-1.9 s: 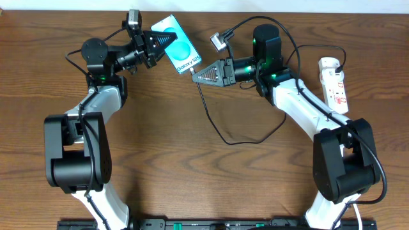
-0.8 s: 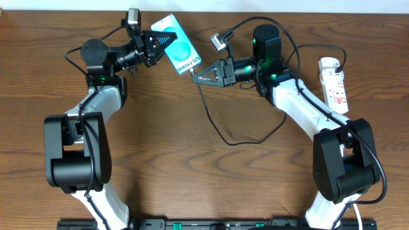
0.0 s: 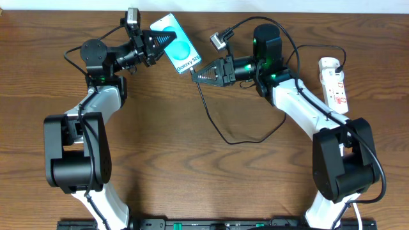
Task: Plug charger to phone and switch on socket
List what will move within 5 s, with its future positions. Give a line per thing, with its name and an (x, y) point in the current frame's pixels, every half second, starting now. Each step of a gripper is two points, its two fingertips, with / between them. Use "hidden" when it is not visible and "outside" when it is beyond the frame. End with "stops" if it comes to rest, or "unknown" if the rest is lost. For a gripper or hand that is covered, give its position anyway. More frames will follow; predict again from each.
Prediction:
Galaxy S25 phone with blue screen: (176, 43) (176, 44) (176, 45) (177, 46) (177, 48) (177, 49) (176, 49) (179, 53) (183, 61) (183, 62) (183, 64)
robot's left gripper: (175, 36)/(175, 35) (175, 36)/(175, 35) (176, 37)/(176, 37) (176, 39)/(176, 38) (177, 40)/(177, 40) (177, 41)/(177, 41) (176, 41)/(176, 41) (176, 43)/(176, 42) (183, 53)/(183, 52) stops
robot's right gripper: (193, 77)/(193, 77) (193, 76)/(193, 76) (193, 77)/(193, 77) (194, 78)/(194, 78) (194, 79)/(194, 79) (194, 80)/(194, 80) (193, 79)/(193, 79) (193, 78)/(193, 78) (192, 71)/(193, 72) (190, 67)/(195, 73) (202, 65)/(207, 71)

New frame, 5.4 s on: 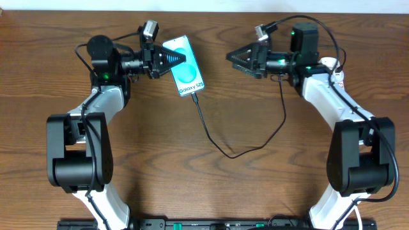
Galaxy S25 phone with blue screen: (183, 66) (183, 80) (182, 95) (177, 104) (173, 113) (172, 116) stops
black charger cable: (285, 118) (290, 121) (295, 125) (296, 125) stops
robot's left gripper: (184, 58)/(184, 58) (185, 67)/(185, 66) (181, 89)/(182, 89) (174, 103)/(174, 102) (169, 110)/(170, 109) (168, 111)/(171, 109) (165, 116)/(174, 108) (162, 123)/(173, 114) (159, 128)/(171, 118) (146, 121)/(162, 110) (131, 104)/(154, 91)
robot's right gripper: (229, 56)/(234, 64) (237, 57)/(242, 65) (236, 58)/(242, 65) (232, 60)/(237, 67) (228, 62)/(234, 68) (228, 62)/(233, 68) (228, 62)/(233, 68) (228, 62)/(233, 68) (228, 62)/(233, 68) (228, 63)/(233, 68) (242, 77)/(264, 87)

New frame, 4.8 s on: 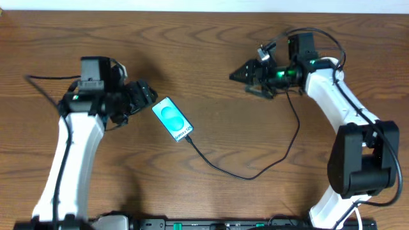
robot's right gripper: (231, 77)/(246, 89) (298, 50)/(324, 62) (372, 62)/(385, 80) (354, 68)/(357, 86) (361, 64)/(374, 80) (355, 66)/(366, 82) (334, 62)/(346, 76) (335, 67)/(349, 81) (333, 70)/(347, 85) (328, 69)/(343, 83) (328, 69)/(343, 82)

